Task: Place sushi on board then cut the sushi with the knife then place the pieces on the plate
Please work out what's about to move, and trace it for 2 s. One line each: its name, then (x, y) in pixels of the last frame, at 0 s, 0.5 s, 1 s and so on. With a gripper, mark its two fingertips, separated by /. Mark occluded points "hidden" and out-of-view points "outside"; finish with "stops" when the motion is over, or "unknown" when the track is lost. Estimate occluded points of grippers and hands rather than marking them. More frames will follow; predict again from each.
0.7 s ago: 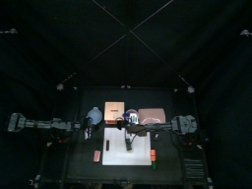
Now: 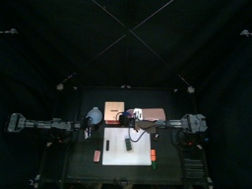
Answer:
red plastic knife: hidden (131, 125) (132, 130) (132, 134) (130, 133)
robot's left gripper: (102, 128)/(102, 128) (102, 128)/(102, 128) (103, 131)/(103, 131) (108, 129)/(107, 139) (118, 131)/(116, 141)
robot's right gripper: (137, 118)/(137, 117) (142, 123)/(143, 122) (143, 133)/(143, 132) (141, 136)/(141, 135) (137, 135)/(137, 134)

